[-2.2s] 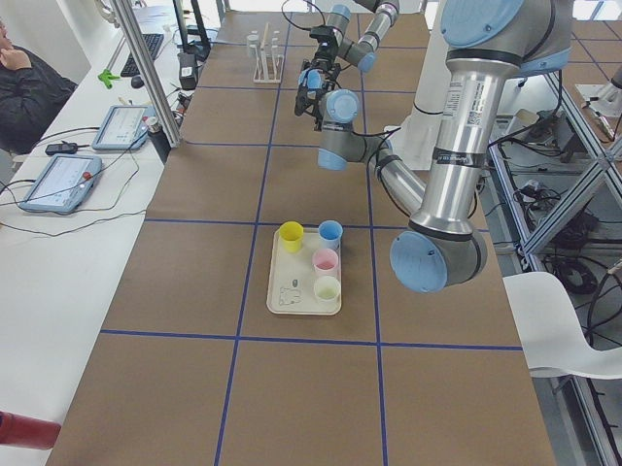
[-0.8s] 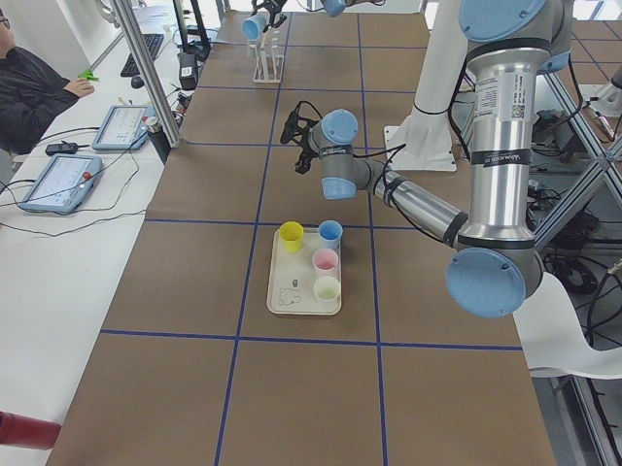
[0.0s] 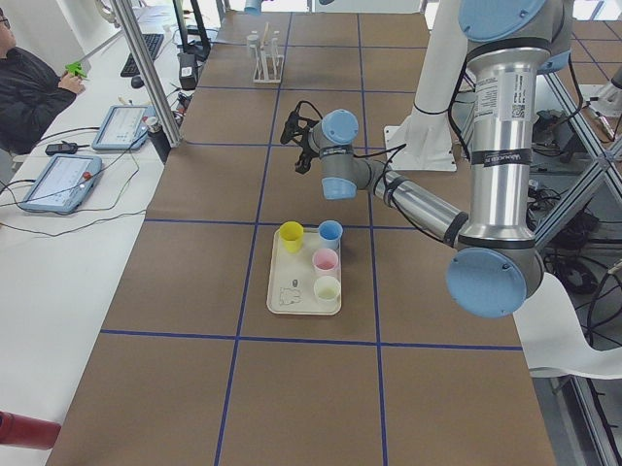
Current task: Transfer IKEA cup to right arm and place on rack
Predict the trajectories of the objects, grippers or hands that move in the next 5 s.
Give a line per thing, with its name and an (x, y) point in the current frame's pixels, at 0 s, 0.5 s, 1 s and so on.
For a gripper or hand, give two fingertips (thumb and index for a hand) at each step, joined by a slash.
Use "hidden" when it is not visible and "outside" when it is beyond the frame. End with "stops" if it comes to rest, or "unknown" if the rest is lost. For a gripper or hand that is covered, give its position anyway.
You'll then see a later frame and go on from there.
light blue cup: (253, 6) (252, 8) (251, 11) (250, 13) (249, 17) (249, 21) (250, 25) (251, 28) (252, 29) stops
hand on the left: (71, 73)/(79, 74) (69, 61)/(77, 59) (68, 49)/(76, 44) (66, 36)/(74, 30) (63, 34)/(72, 28) (60, 33)/(70, 27) stops
robot's right gripper: (260, 2)/outside (258, 2)/outside (257, 1)/(246, 1) (255, 5)/(244, 7) (252, 14)/(242, 15) (252, 14)/(242, 16) (254, 16)/(244, 17) (255, 19)/(245, 20) stops

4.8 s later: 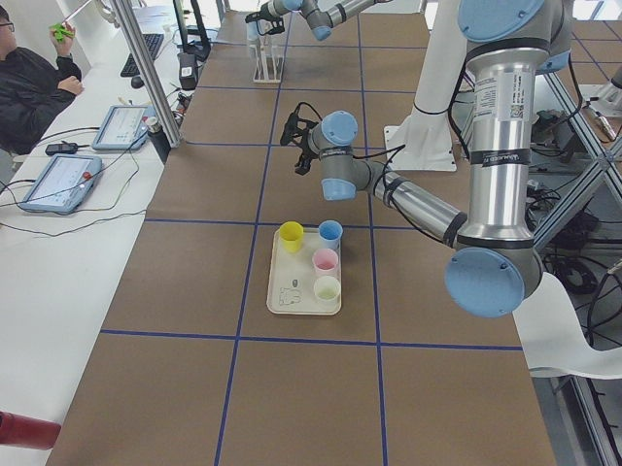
hand on the left: (56, 33)/(67, 26) (57, 33)/(68, 28) (56, 35)/(66, 30) (52, 37)/(58, 31) (48, 41)/(50, 32) (45, 43)/(44, 33) (45, 45)/(43, 35) stops
robot's left gripper: (298, 166)/(307, 140) (298, 165)/(307, 140) (298, 165)/(308, 140) (290, 171)/(302, 147) (285, 195)/(298, 171) (280, 211)/(292, 188) (277, 217)/(289, 195) (277, 221)/(288, 198) (272, 238)/(283, 216) (274, 247)/(284, 225) (280, 246)/(286, 232)
robot's right gripper: (257, 19)/(247, 21) (259, 18)/(246, 21) (257, 19)/(244, 20) (265, 27)/(249, 19) (275, 34)/(260, 19) (282, 42)/(267, 28) (289, 51)/(274, 40) (299, 63)/(283, 54) (305, 67)/(288, 59) stops

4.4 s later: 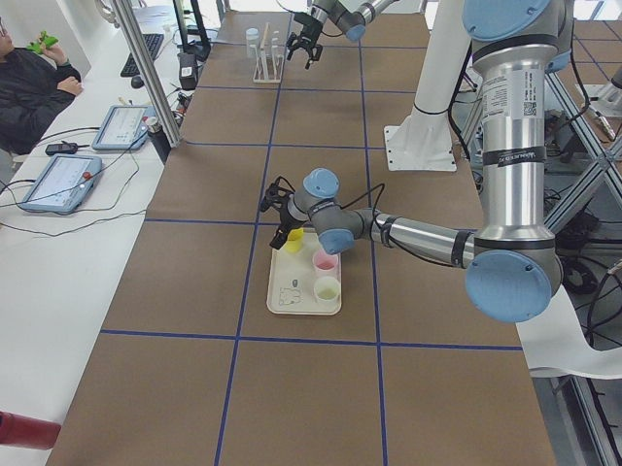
yellow cup: (292, 237) (290, 235) (289, 234) (288, 232) (290, 190) (292, 146) (302, 127) (313, 109) (323, 90) stops
robot's left gripper: (274, 246)/(284, 224) (279, 247)/(286, 231) (283, 243)/(286, 237) (284, 237)/(284, 237) (283, 207)/(283, 206) (292, 155)/(293, 155) (307, 115)/(307, 115) (325, 101)/(325, 101) (331, 102)/(331, 102) stops
robot's right gripper: (306, 68)/(289, 61) (307, 69)/(290, 62) (308, 70)/(291, 63) (308, 71)/(291, 64) (312, 76)/(295, 68) (321, 85)/(302, 79) (333, 103)/(312, 96) (341, 106)/(319, 101) (344, 106)/(322, 100) (347, 102)/(325, 97) (348, 101)/(327, 97)

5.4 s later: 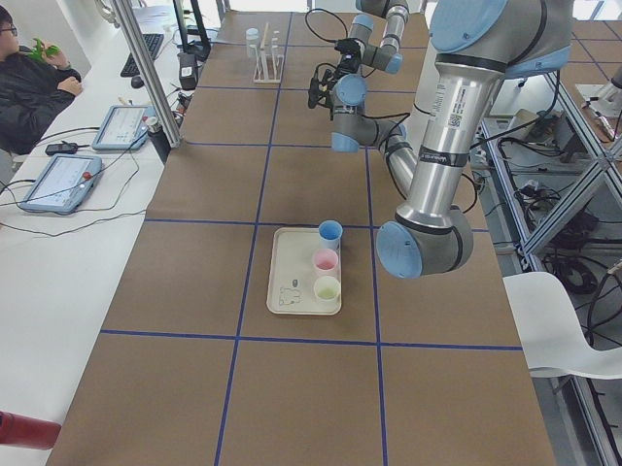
yellow cup: (326, 89) (325, 89) (324, 89) (310, 94) (295, 80) (278, 57) (262, 35) (254, 27) (252, 27) (250, 29) (251, 34)
hand on the left: (44, 55)/(36, 47) (41, 58)/(32, 50) (39, 61)/(28, 54) (37, 63)/(27, 56) (38, 63)/(27, 54) (39, 60)/(29, 50) (40, 58)/(31, 46) stops
robot's left gripper: (333, 104)/(333, 103) (333, 104)/(333, 103) (330, 114)/(333, 94) (316, 139)/(320, 114) (295, 178)/(305, 155) (287, 197)/(301, 176) stops
robot's right gripper: (346, 101)/(326, 96) (343, 101)/(326, 97) (340, 102)/(324, 97) (325, 103)/(311, 97) (300, 100)/(288, 90) (279, 70)/(269, 58) (265, 33)/(254, 25) (256, 20)/(245, 16) (254, 18)/(242, 16) (254, 22)/(242, 22) (256, 26)/(245, 26)

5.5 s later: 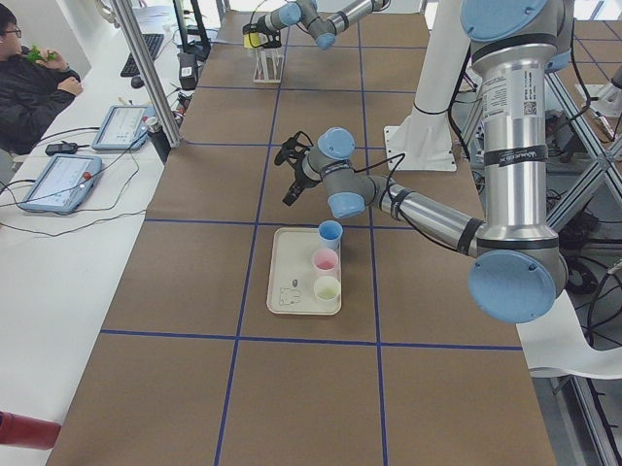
yellow cup: (252, 39) (253, 44) (253, 48) stops
hand on the left: (42, 60)/(35, 49) (43, 60)/(38, 50) (44, 59)/(40, 50) (45, 59)/(42, 50) (46, 58)/(43, 49) (46, 57)/(43, 47) (46, 55)/(44, 46) (47, 54)/(45, 44) stops
robot's left gripper: (286, 200)/(301, 180) (286, 200)/(301, 180) (286, 200)/(301, 180) (287, 200)/(300, 179) (287, 200)/(300, 179) (286, 200)/(300, 179) (281, 208)/(295, 188) (294, 239)/(309, 219) (303, 289)/(320, 268) (311, 310)/(327, 287) (309, 313)/(324, 292)
robot's right gripper: (256, 32)/(245, 33) (256, 35)/(245, 36) (257, 38)/(246, 39) (260, 38)/(245, 38) (259, 37)/(244, 35) (266, 49)/(250, 37) (277, 61)/(263, 44) (289, 76)/(277, 60) (299, 86)/(286, 72) stops

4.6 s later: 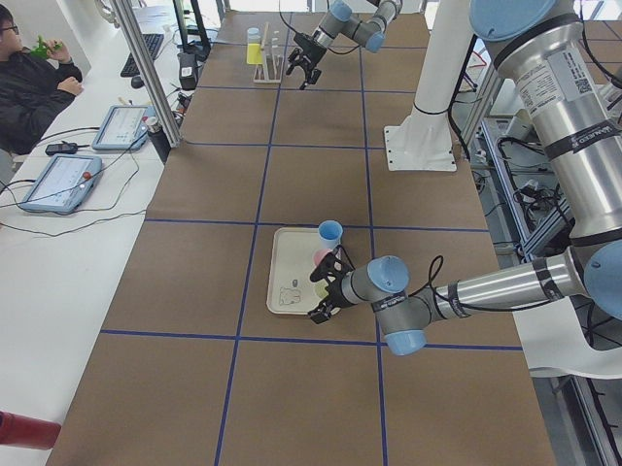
pale green cup: (327, 291) (327, 291) (327, 290) (327, 288) (320, 264) (309, 230) (299, 193) (296, 145) (296, 108) (304, 101) (311, 94)
robot's left gripper: (311, 312)/(327, 289) (309, 312)/(324, 291) (316, 301)/(320, 295) (321, 295)/(322, 295) (313, 291)/(313, 290) (299, 257)/(299, 257) (296, 195)/(296, 195) (299, 147)/(299, 147) (308, 112)/(308, 112) (318, 97)/(318, 96) (320, 101)/(320, 101)
robot's right gripper: (301, 88)/(288, 75) (302, 89)/(289, 76) (302, 89)/(289, 76) (302, 89)/(289, 76) (303, 93)/(290, 79) (306, 97)/(293, 84) (315, 106)/(299, 95) (329, 110)/(311, 102) (337, 109)/(317, 103) stops

